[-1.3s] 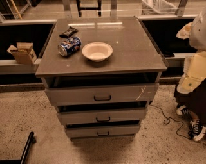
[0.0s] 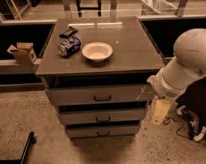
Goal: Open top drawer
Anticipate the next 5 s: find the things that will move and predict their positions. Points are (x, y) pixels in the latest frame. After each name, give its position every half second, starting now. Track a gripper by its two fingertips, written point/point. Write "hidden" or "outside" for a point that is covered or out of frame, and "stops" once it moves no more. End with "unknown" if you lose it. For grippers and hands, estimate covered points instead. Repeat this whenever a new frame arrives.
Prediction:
gray drawer with black handle: (102, 89) (102, 89) (102, 89) (102, 89) (102, 89) (102, 89) (102, 89) (102, 90) (102, 93) (102, 95) (102, 96)
robot gripper with tan fingers: (147, 80)/(155, 124) (144, 80)/(150, 123) (140, 79)/(146, 121) (136, 79)/(142, 120) (132, 81)/(136, 119) (129, 82)/(133, 117) (128, 82)/(132, 114) (127, 83)/(132, 114) (126, 84)/(134, 116) (125, 85)/(136, 118) (126, 87)/(137, 119)

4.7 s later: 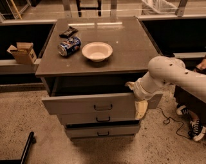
gray drawer with black handle: (102, 96) (103, 96) (103, 97) (103, 104) (103, 111) (103, 111) (103, 111) (103, 111) (103, 111) (104, 113) (104, 120)
robot gripper with tan fingers: (125, 85)/(137, 119) (126, 88)/(137, 119) (127, 92)/(136, 118) (131, 103)/(137, 121) (135, 113)/(139, 123) (126, 93)/(142, 128) (121, 80)/(141, 122) (124, 88)/(134, 111) (129, 102)/(132, 110) (129, 103)/(137, 120) (129, 102)/(140, 129)

